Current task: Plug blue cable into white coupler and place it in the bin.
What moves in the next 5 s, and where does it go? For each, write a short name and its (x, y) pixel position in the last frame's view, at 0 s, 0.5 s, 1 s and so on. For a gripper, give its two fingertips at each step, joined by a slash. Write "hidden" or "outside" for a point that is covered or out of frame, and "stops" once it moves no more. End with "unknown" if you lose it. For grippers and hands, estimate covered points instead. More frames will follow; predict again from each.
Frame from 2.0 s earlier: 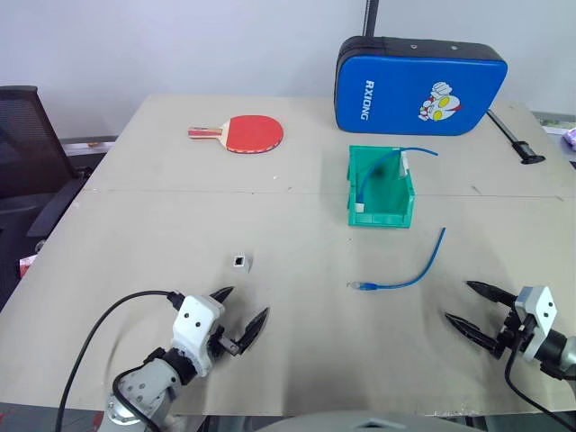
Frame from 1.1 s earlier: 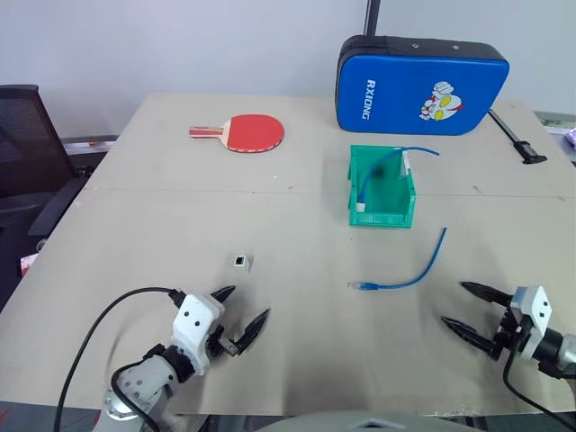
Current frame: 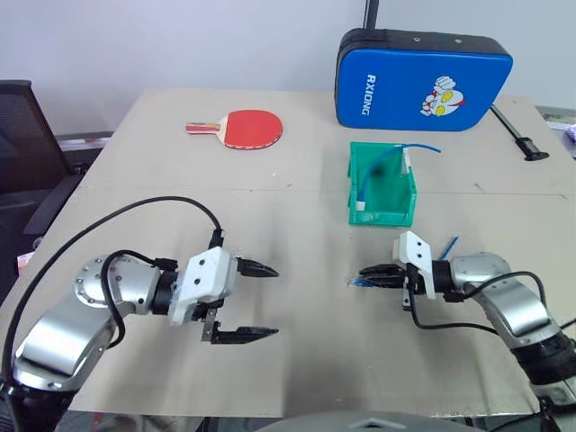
blue network cable: (410, 274) (410, 278) (409, 274) (411, 273) (398, 256) (389, 242) (387, 240) (387, 240) (394, 211) (416, 186) (419, 173)
left gripper: (279, 274)/(278, 330) (269, 236)/(269, 286) (275, 263)/(267, 318) (275, 259)/(268, 314) (289, 233)/(284, 279) (309, 217)/(305, 256) (329, 229)/(325, 266) (338, 233)/(337, 252) (358, 221)/(360, 225) (374, 208)/(374, 211) (378, 198)/(379, 201)
right gripper: (359, 272)/(359, 279) (351, 241)/(350, 253) (370, 274)/(368, 289) (363, 268)/(361, 283) (354, 245)/(350, 268) (358, 231)/(350, 263) (398, 259)/(382, 288) (400, 257)/(383, 284) (391, 258)/(375, 278) (386, 219)/(376, 229) (382, 190)/(378, 195)

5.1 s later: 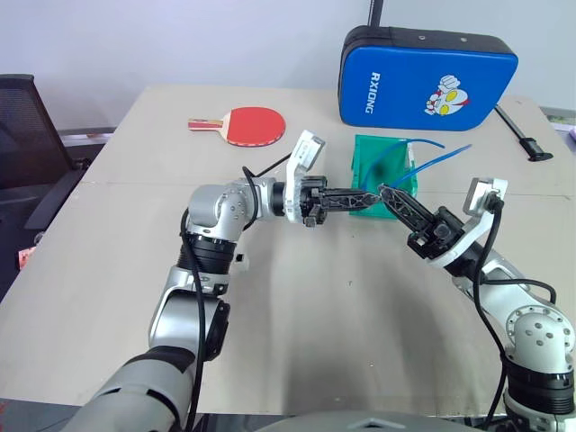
blue network cable: (419, 170) (418, 171) (419, 174) (413, 176) (400, 157) (383, 134) (366, 110) (359, 118) (342, 123) (339, 134) (341, 138)
white coupler: (241, 264) (241, 264) (241, 264) (241, 264) (262, 242) (288, 216) (314, 189) (316, 193) hidden hidden hidden
left gripper: (379, 196)/(380, 199) (375, 187)/(383, 204) (254, 152)/(286, 160) (233, 253)/(265, 261) (257, 234)/(282, 240) (284, 208)/(302, 214) (311, 183)/(322, 188) (314, 187)/(325, 193) (317, 195)/(327, 201) (320, 202)/(328, 208) (321, 203)/(330, 209)
right gripper: (382, 185)/(379, 188) (385, 184)/(383, 187) (391, 185)/(388, 189) (383, 189)/(381, 193) (364, 180)/(360, 185) (340, 171)/(335, 176) (316, 161)/(310, 167) (319, 172)/(313, 179) (318, 185)/(313, 192) (321, 193)/(316, 201) (323, 195)/(319, 202)

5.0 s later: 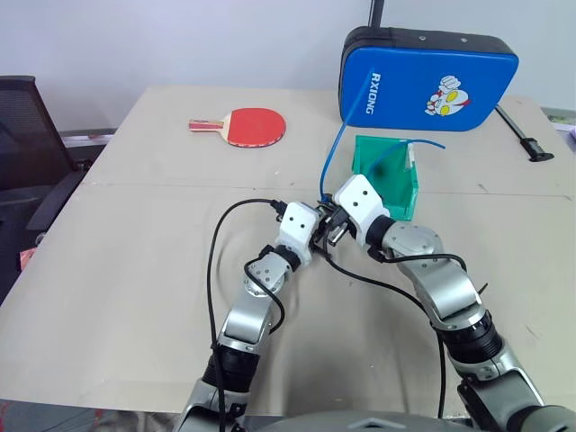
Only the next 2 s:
blue network cable: (341, 138) (339, 156) (348, 155) (374, 140) (404, 122)
white coupler: hidden hidden hidden (342, 197) (374, 170)
left gripper: (321, 203)/(330, 209) (321, 212)/(330, 217) (318, 208)/(333, 217) (317, 192)/(342, 209) (321, 178)/(348, 194)
right gripper: (323, 195)/(319, 202) (322, 206)/(317, 212) (325, 200)/(320, 207) (345, 178)/(340, 184) (379, 150)/(376, 154)

